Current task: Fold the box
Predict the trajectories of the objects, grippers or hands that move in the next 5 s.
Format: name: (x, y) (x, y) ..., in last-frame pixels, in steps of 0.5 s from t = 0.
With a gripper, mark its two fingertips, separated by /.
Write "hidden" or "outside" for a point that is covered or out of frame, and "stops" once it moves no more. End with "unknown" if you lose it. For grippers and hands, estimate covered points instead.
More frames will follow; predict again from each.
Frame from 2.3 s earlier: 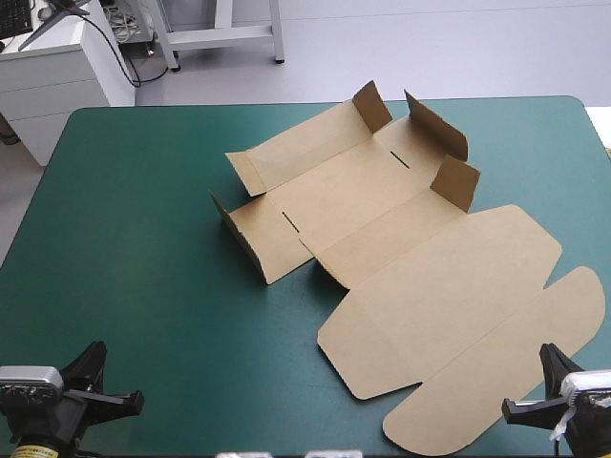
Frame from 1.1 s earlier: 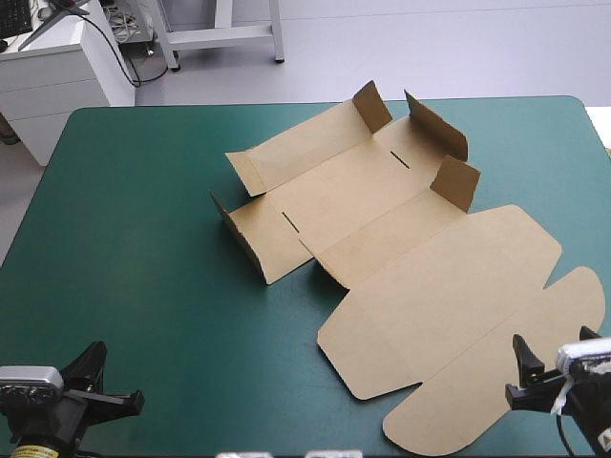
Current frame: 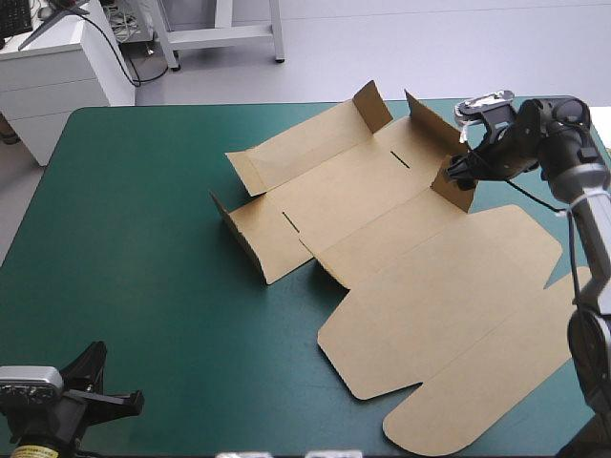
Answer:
brown cardboard box: (417, 266) (417, 266) (417, 266) (416, 265) (359, 270) (351, 282) (352, 289) (351, 285) stops
right gripper: (458, 162)/(484, 178) (444, 165)/(468, 179) (450, 175)/(457, 180) (443, 183)/(447, 186) (390, 179)/(393, 182) (372, 185)/(374, 188) (360, 198)/(361, 201) (354, 197)/(355, 202) (349, 178)/(352, 199) (352, 164)/(345, 192) (387, 150)/(371, 177)

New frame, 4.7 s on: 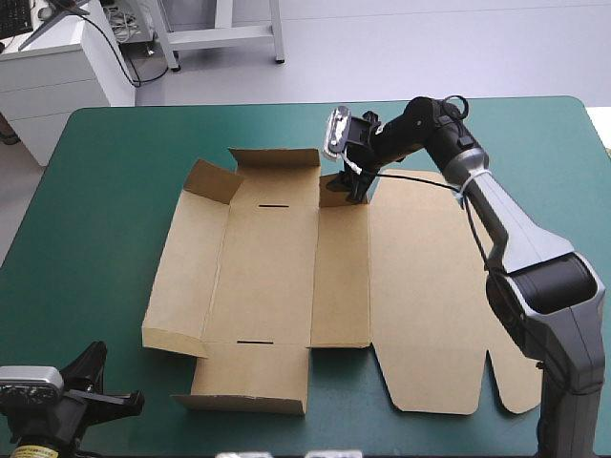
left gripper: (95, 343)/(102, 343) (93, 343)/(104, 343) (76, 334)/(114, 332) (64, 285)/(119, 281) (109, 246)/(150, 256) (154, 270)/(162, 259) (187, 292)/(201, 279) (189, 302)/(194, 300) (183, 279)/(187, 278) (197, 212)/(200, 214) (225, 186)/(227, 189)
right gripper: (353, 162)/(342, 189) (404, 144)/(385, 171) (445, 157)/(420, 183) (461, 217)/(441, 242) (470, 265)/(459, 301) (484, 301)/(490, 301) (492, 321)/(498, 317) (492, 321)/(498, 317) (490, 326)/(497, 323) (489, 332)/(495, 328) (488, 336)/(495, 332)

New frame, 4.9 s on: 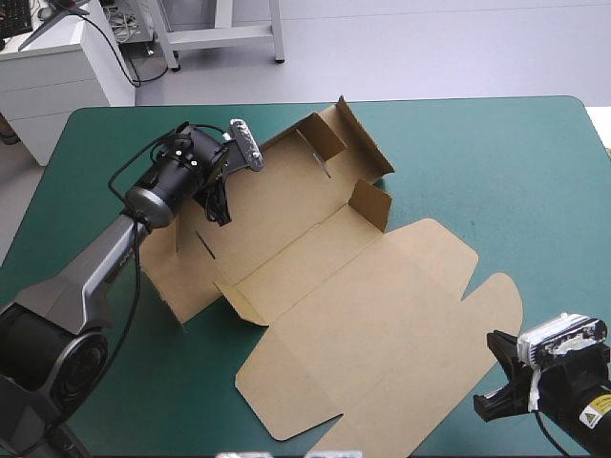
brown cardboard box: (341, 287) (354, 298) (349, 305) (343, 311) (338, 318) stops
left gripper: (219, 186)/(221, 189) (249, 185)/(250, 189) (255, 196)/(257, 200) (262, 207)/(262, 211) (268, 217)/(268, 222) stops
right gripper: (488, 335)/(495, 331) (487, 339)/(495, 335) (486, 339)/(495, 335) (485, 339)/(496, 334) (484, 340)/(496, 334) (471, 339)/(478, 333) (463, 319)/(466, 315) (463, 270)/(465, 269) (462, 221)/(465, 222) (458, 197)/(461, 199) (452, 222)/(455, 225)

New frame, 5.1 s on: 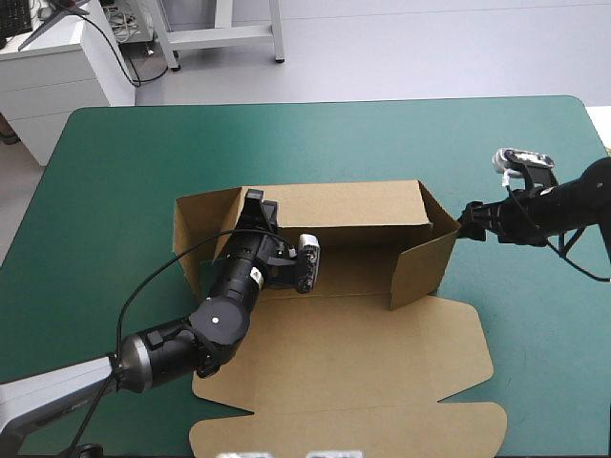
right gripper: (451, 228)/(453, 232) (431, 255)/(433, 260) (415, 271)/(417, 276) (389, 285)/(391, 290) (377, 292)/(379, 296) (383, 237)/(385, 242) (430, 165)/(432, 170) (454, 162)/(457, 166) (445, 196)/(447, 200) (441, 218)/(444, 222) (428, 232)/(430, 236)

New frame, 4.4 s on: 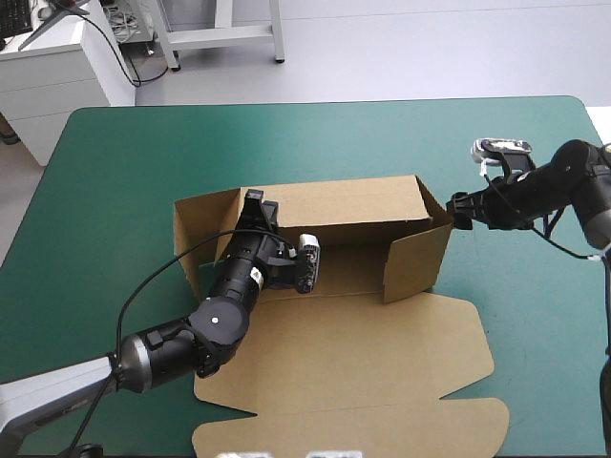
brown cardboard box: (336, 316) (336, 316) (336, 316) (335, 316) (334, 316) (329, 319) (323, 322) (321, 323) (325, 311) (330, 277) (331, 273)
left gripper: (269, 217)/(269, 221) (269, 217)/(269, 221) (269, 217)/(269, 221) (269, 217)/(269, 221) (269, 217)/(269, 221) (266, 215)/(266, 220) (266, 215)/(266, 221) (267, 203)/(265, 229) (269, 185)/(263, 244) (283, 203)/(274, 255) (249, 191)/(250, 207)
right gripper: (443, 216)/(446, 219) (430, 229)/(433, 233) (417, 243)/(420, 247) (400, 253)/(402, 255) (378, 253)/(382, 251) (387, 246)/(400, 242) (396, 241)/(408, 237) (396, 241)/(403, 238) (398, 227)/(404, 225) (396, 190)/(402, 189) (395, 186)/(401, 184)

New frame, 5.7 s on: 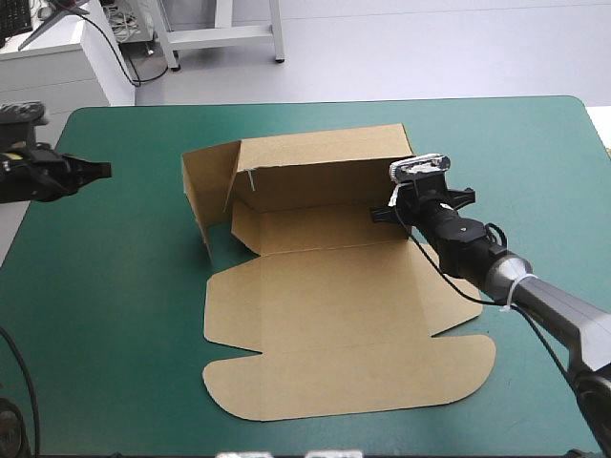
brown cardboard box: (331, 274) (331, 273) (330, 276) (329, 279) (331, 282) (323, 291) (315, 299) (326, 291) (346, 302) (352, 313) (354, 307)
left gripper: (108, 168)/(111, 173) (84, 175)/(89, 181) (75, 177)/(80, 183) (75, 176)/(80, 183) (74, 175)/(79, 181) (74, 173)/(80, 179) (75, 171)/(80, 177) (75, 168)/(81, 175) stops
right gripper: (396, 186)/(402, 184) (396, 185)/(402, 183) (393, 186)/(399, 184) (390, 188)/(396, 186) (390, 190)/(396, 188) (383, 196)/(388, 194) (376, 202)/(380, 199) (398, 198)/(404, 196) (417, 195)/(423, 195) (421, 207)/(427, 207) (417, 203)/(423, 203)

